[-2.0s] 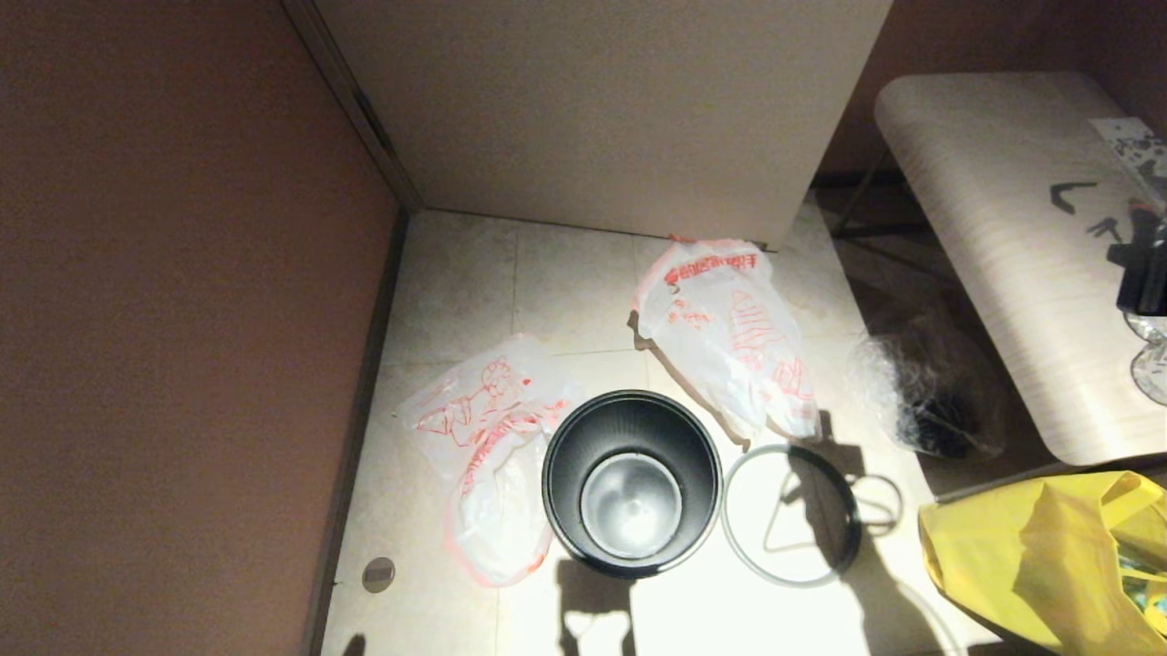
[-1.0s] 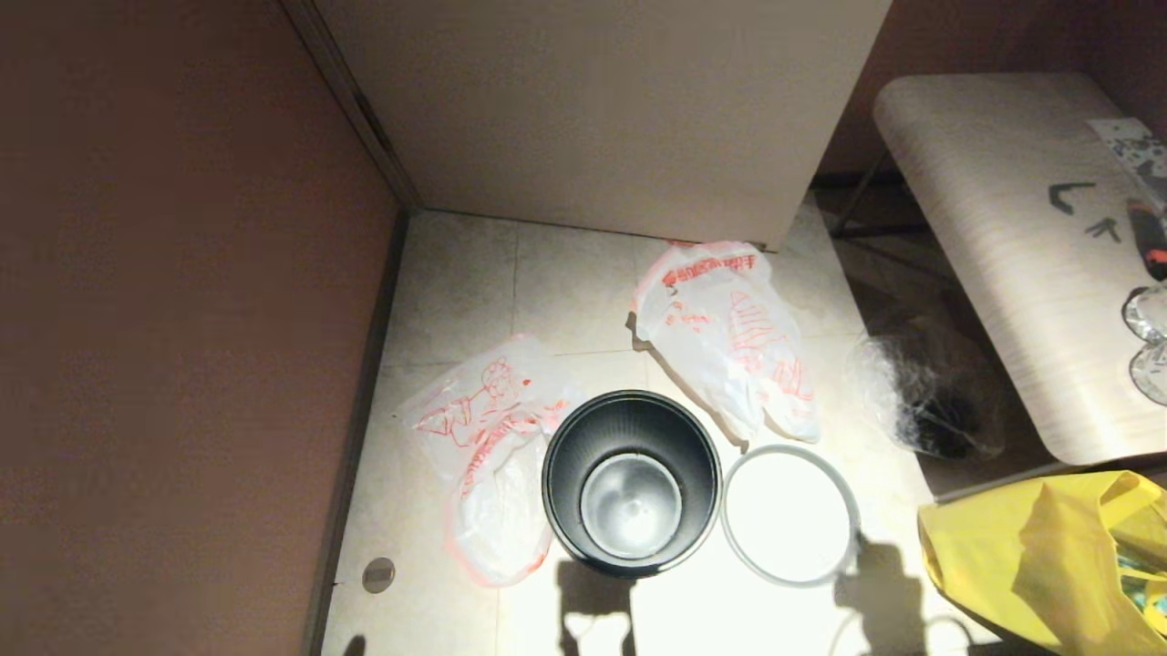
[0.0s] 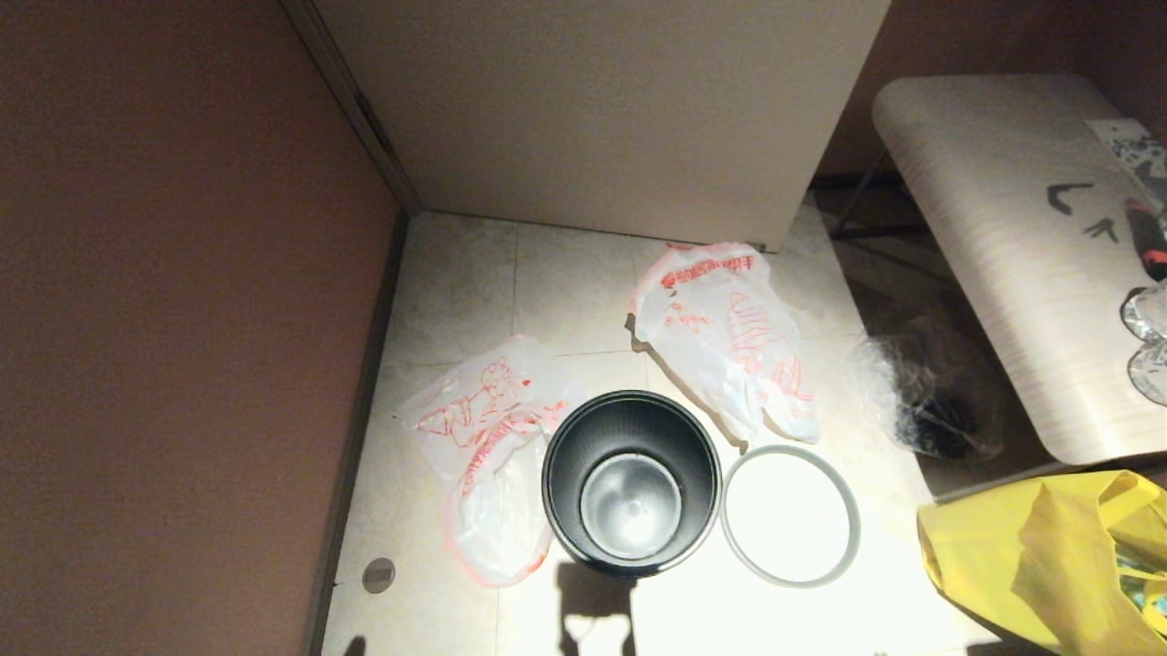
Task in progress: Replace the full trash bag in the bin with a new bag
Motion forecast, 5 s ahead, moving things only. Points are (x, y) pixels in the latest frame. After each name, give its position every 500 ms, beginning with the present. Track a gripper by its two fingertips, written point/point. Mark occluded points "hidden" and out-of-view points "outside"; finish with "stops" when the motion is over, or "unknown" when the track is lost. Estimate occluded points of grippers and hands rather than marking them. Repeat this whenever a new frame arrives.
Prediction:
robot's left gripper: outside outside outside outside outside (100, 578)/(102, 579) (358, 491)/(359, 492) (475, 442)/(476, 442) (495, 427)/(497, 427) (474, 428)/(512, 435) (467, 426)/(519, 432)

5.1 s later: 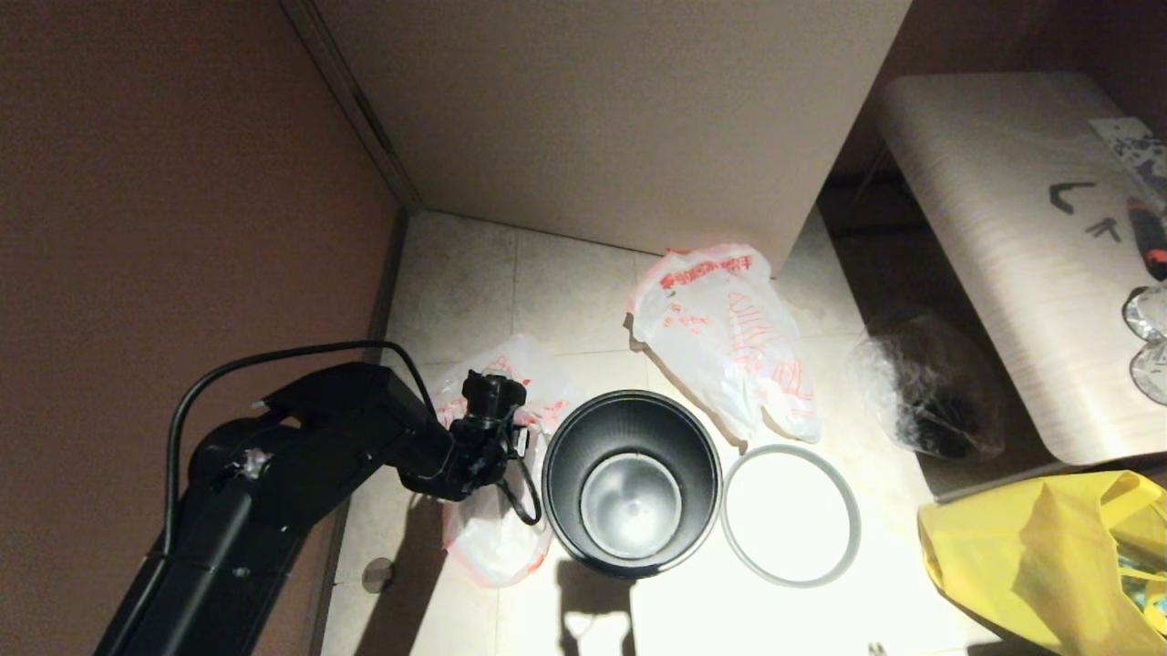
white plastic bag with red print: (489, 456) (489, 456) (489, 456) (489, 456) (490, 460) (489, 464) (469, 453) (467, 488) (467, 530) (501, 541) (575, 518)
robot's left gripper: (466, 427)/(519, 432) (464, 435)/(521, 440) (461, 435)/(518, 436) (461, 432)/(497, 429) (481, 445)/(481, 445) (464, 447)/(465, 447) (392, 421)/(393, 421) (332, 470)/(334, 471) (311, 531)/(314, 532) (322, 488)/(324, 489) (462, 441)/(464, 442)

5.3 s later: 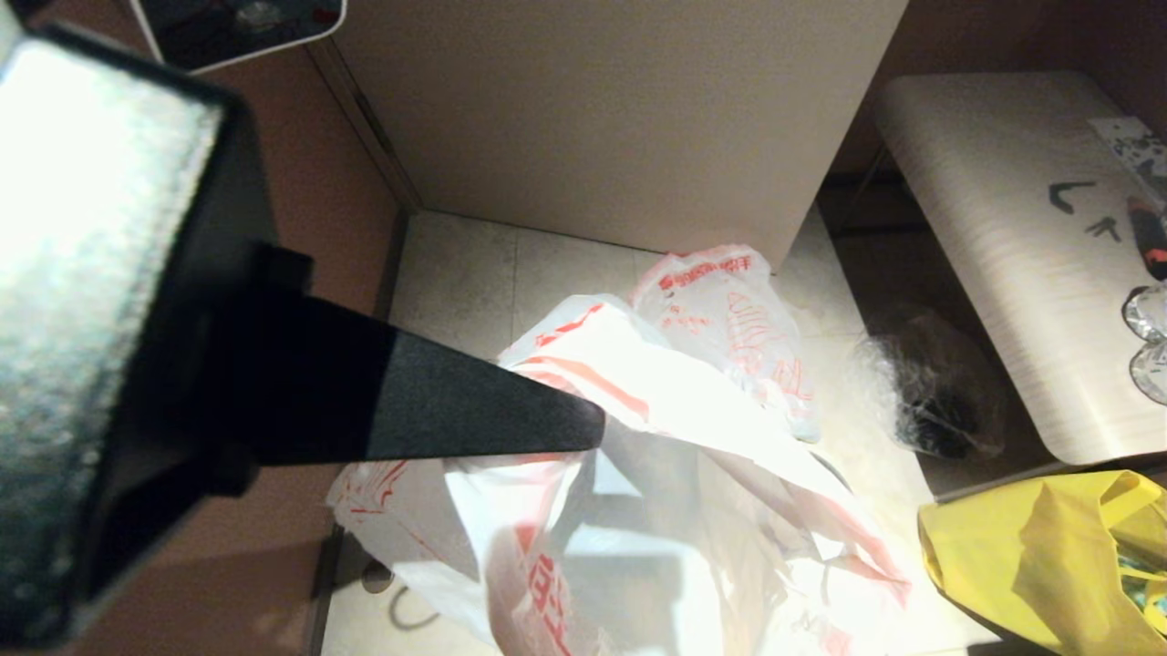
white plastic bag with red print: (624, 503) (805, 474) (903, 463) (892, 490) (792, 507) (718, 507) (693, 510) (668, 513) (653, 514) (643, 515) (631, 516)
robot's left gripper: (593, 434)/(597, 435) (909, 307)/(917, 306) (1076, 293)/(1084, 290) (883, 371)/(886, 370) (712, 430)/(713, 430) (625, 483)/(626, 483) (581, 470)/(582, 470) (557, 453)/(558, 452) (548, 445)/(550, 444) (523, 438)/(524, 438) (494, 444)/(496, 444)
robot's right gripper: outside outside outside outside outside outside outside outside outside (911, 403)/(939, 403) (801, 412)/(847, 445)

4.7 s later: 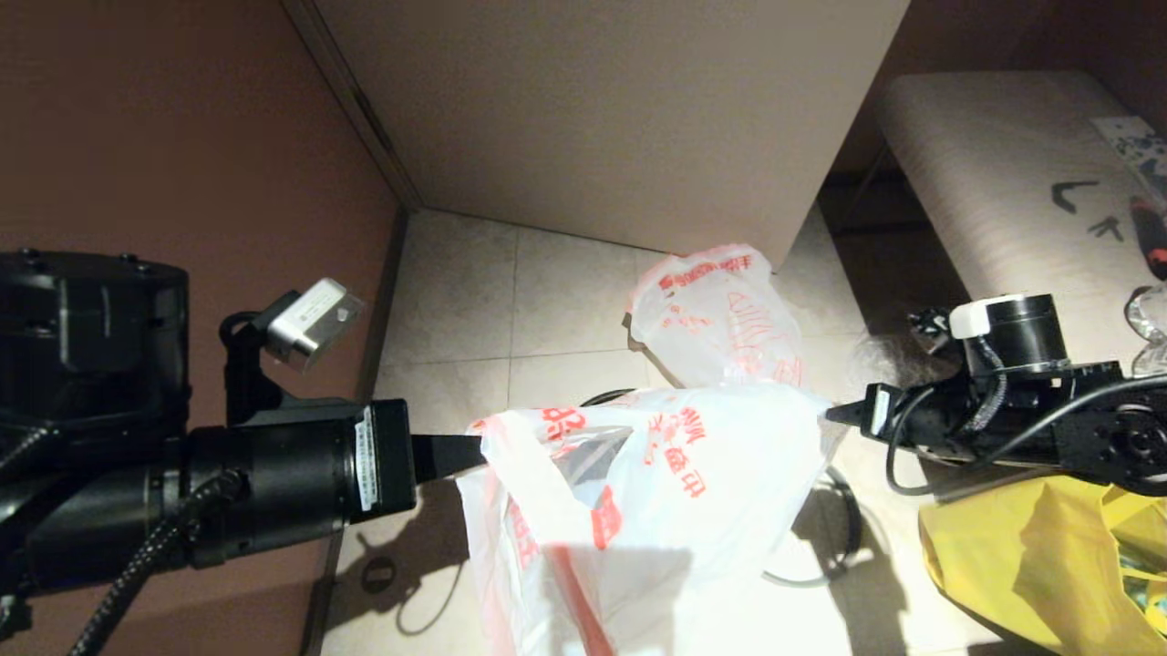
white plastic bag with red print: (638, 516) (625, 516) (612, 513) (598, 515) (583, 518) (546, 527) (549, 522) (559, 513) (551, 523) (561, 516) (570, 513)
robot's left gripper: (507, 447)/(508, 447) (491, 442)/(492, 441) (473, 446)/(474, 446) (458, 456)/(459, 455) (438, 460)/(439, 460) (411, 464)/(412, 464) (461, 405)/(462, 405) (504, 373)/(505, 373) (512, 382)/(513, 382) (536, 382)/(537, 382) (559, 380)/(561, 380)
robot's right gripper: (830, 411)/(871, 424) (795, 423)/(847, 463) (774, 401)/(826, 442) (767, 377)/(817, 421) (742, 418)/(760, 432) (697, 470)/(698, 470) (673, 451)/(674, 451) (670, 452)/(671, 452) (669, 473)/(670, 473) (662, 466)/(663, 466) (664, 447)/(665, 447)

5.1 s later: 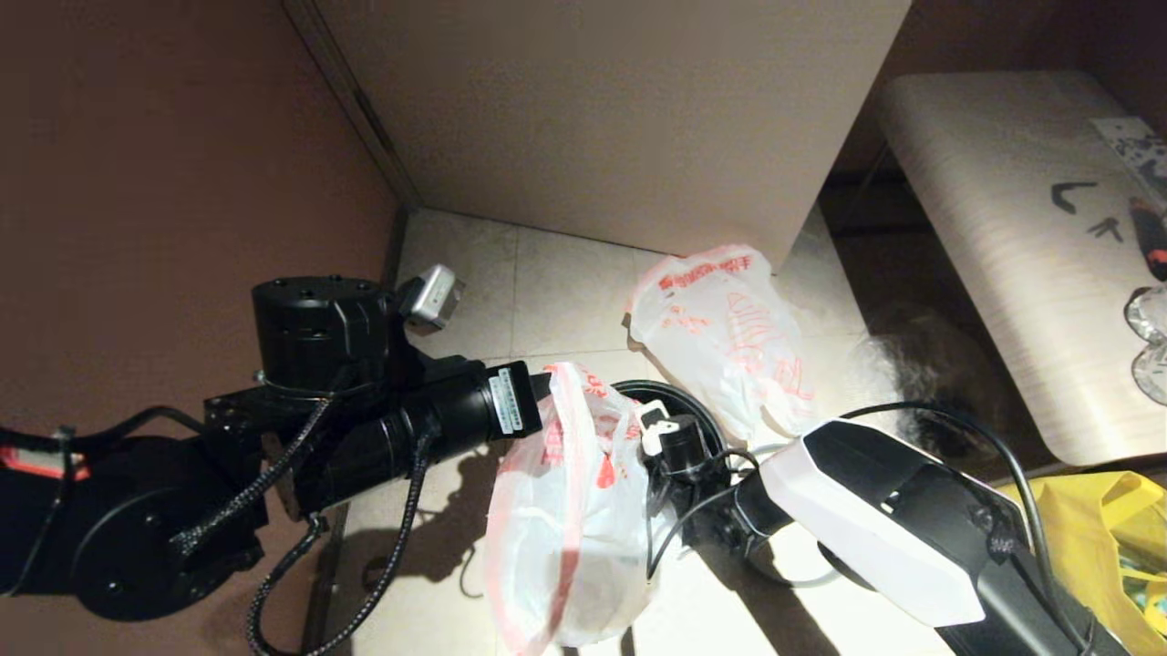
white plastic bag with red print: (571, 512) (578, 507) (585, 502) (591, 497) (590, 496) (589, 496) (589, 497) (591, 494) (593, 490) stops
robot's left gripper: (562, 379)/(563, 378) (557, 373)/(591, 371) (484, 409)/(550, 410) (467, 446)/(539, 447) (494, 465)/(557, 467) (529, 487)/(555, 490) (537, 487)/(538, 487) (535, 485)/(536, 485) (533, 481)/(534, 481) (536, 474)/(537, 474) (537, 466)/(538, 466)
robot's right gripper: (664, 446)/(665, 446) (666, 454)/(667, 453) (666, 455)/(667, 454) (672, 457)/(673, 456) (670, 456)/(671, 456) (670, 453)/(672, 452) (662, 457)/(679, 449) (654, 472)/(696, 453) (641, 465)/(697, 446) (653, 458)/(715, 437) (674, 453)/(743, 429)

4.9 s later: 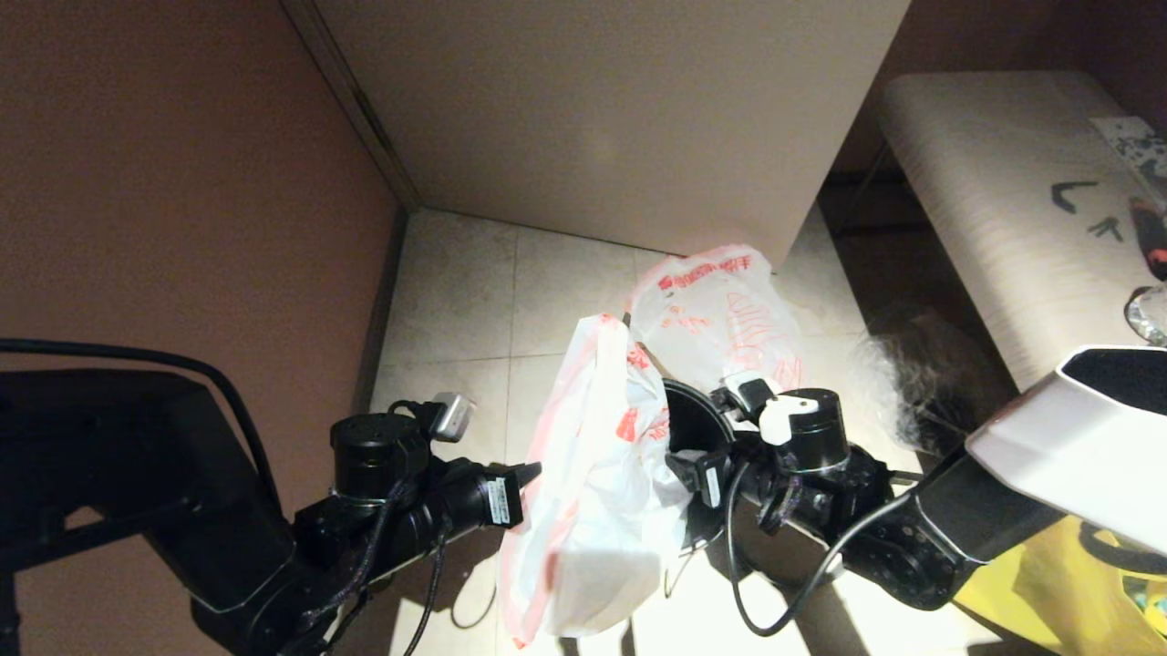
white plastic bag with red print: (594, 487) (598, 485) (616, 477) (631, 470) (639, 466) (643, 465) (650, 465) (660, 470) (666, 477) (659, 490) (652, 501)
robot's left gripper: (536, 467)/(537, 468) (540, 456)/(541, 457) (581, 432)/(582, 432) (611, 421)/(612, 421) (621, 418)/(623, 419) (623, 412)/(625, 412) (621, 405)/(622, 405) (587, 394)/(588, 394) (571, 465)/(572, 465) (565, 491)/(566, 491) (551, 500)/(552, 501)
robot's right gripper: (669, 454)/(738, 431) (703, 445)/(743, 431) (731, 417)/(733, 416) (710, 447)/(756, 442) (683, 481)/(758, 479) (643, 487)/(726, 491) (656, 507)/(694, 509) (737, 496)/(738, 496) (755, 514)/(757, 514) (755, 519)/(757, 519) (750, 509)/(752, 509)

